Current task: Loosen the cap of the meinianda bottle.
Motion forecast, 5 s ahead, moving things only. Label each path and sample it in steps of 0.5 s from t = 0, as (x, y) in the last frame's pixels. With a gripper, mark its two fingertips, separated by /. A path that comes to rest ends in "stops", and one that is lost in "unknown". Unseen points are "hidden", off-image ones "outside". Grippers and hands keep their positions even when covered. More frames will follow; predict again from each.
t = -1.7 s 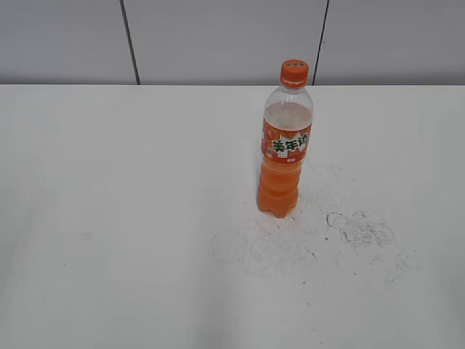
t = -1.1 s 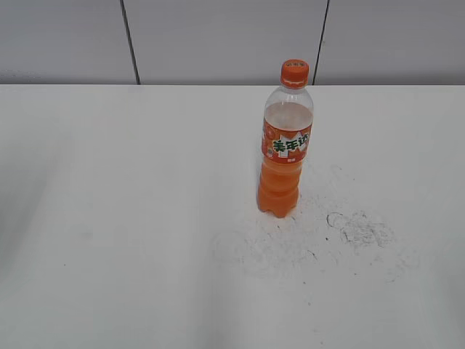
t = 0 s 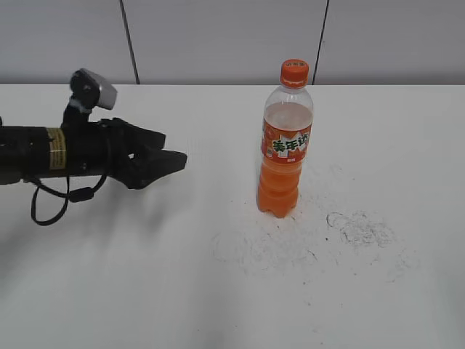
orange Meinianda soda bottle: (286, 147) (286, 147) (286, 147) (287, 147) (292, 149) (298, 152) (298, 151) (324, 171) (343, 187) (349, 192) (349, 192)
orange bottle cap: (294, 72) (294, 72) (294, 72) (296, 72) (302, 74) (307, 77) (308, 76) (337, 93) (360, 109) (370, 117) (370, 117)
robot's left gripper: (174, 134)/(190, 153) (223, 162)/(229, 179) (254, 170)/(264, 196) (272, 168)/(279, 196) (291, 174)/(298, 204) (306, 179)/(315, 209) (307, 181)/(315, 206) (323, 195)/(329, 222) (356, 223)/(360, 256) stops

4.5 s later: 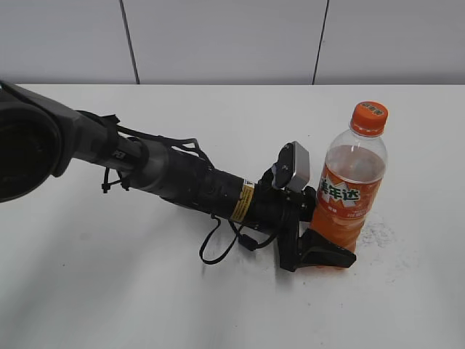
robot's right gripper: outside outside (371, 77)/(414, 83) (353, 100)/(393, 101) (356, 112)/(377, 112) (363, 118)/(370, 105) (351, 114)/(386, 108) (359, 112)/(379, 110) (366, 115)/(372, 102) (351, 109)/(387, 107) (356, 114)/(378, 112)

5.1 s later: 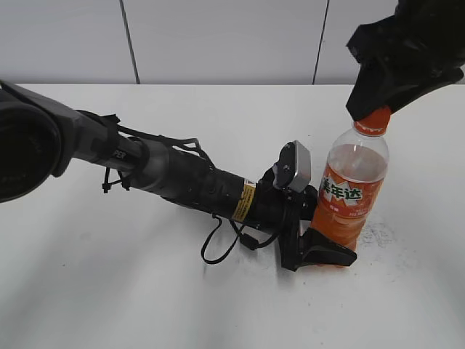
robot's right gripper: (357, 114)/(377, 112) (364, 121)/(369, 105) (357, 116)/(395, 108) (361, 116)/(377, 110) (362, 125)/(378, 101) (357, 112)/(381, 113) (362, 119)/(365, 104) (342, 117)/(383, 107) (355, 112)/(375, 111) (363, 120)/(366, 103) (353, 118)/(383, 104)

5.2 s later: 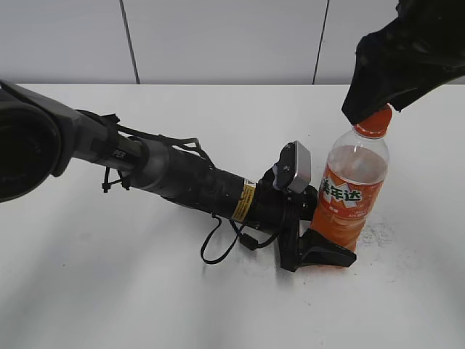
orange bottle cap: (373, 119) (373, 118) (374, 117) (375, 116) (375, 116) (380, 111) (421, 90) hidden (439, 244) (433, 245) (426, 247)
robot's right gripper: (351, 116)/(386, 107) (356, 113)/(377, 109) (358, 115)/(374, 107) (359, 117)/(372, 106) (361, 118)/(370, 105) (364, 114)/(372, 100) (388, 98)/(397, 84) outside (429, 229)/(449, 230) (414, 243)/(433, 245) (413, 241)/(432, 244)

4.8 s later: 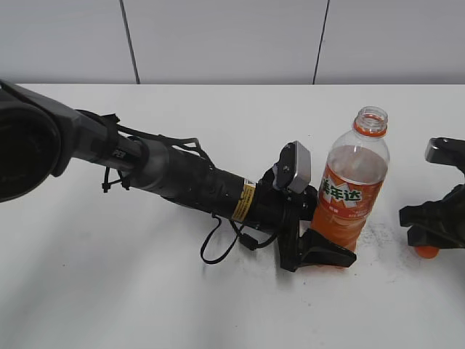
orange bottle cap: (426, 247) (426, 246) (420, 256) stops
robot's left gripper: (356, 225)/(359, 259) (356, 225)/(359, 259) (356, 225)/(359, 259) (342, 222)/(346, 262) (314, 217)/(312, 255) (282, 173)/(284, 206) (240, 121)/(257, 143) (156, 127)/(186, 143) (120, 128)/(160, 140) (30, 123)/(77, 142) outside
robot's right gripper: (413, 244)/(432, 246) (413, 242)/(432, 244) (406, 244)/(438, 248) (408, 231)/(445, 236) (408, 232)/(445, 236) (408, 231)/(445, 236) (420, 212)/(458, 215) (433, 217)/outside (446, 221)/outside outside outside

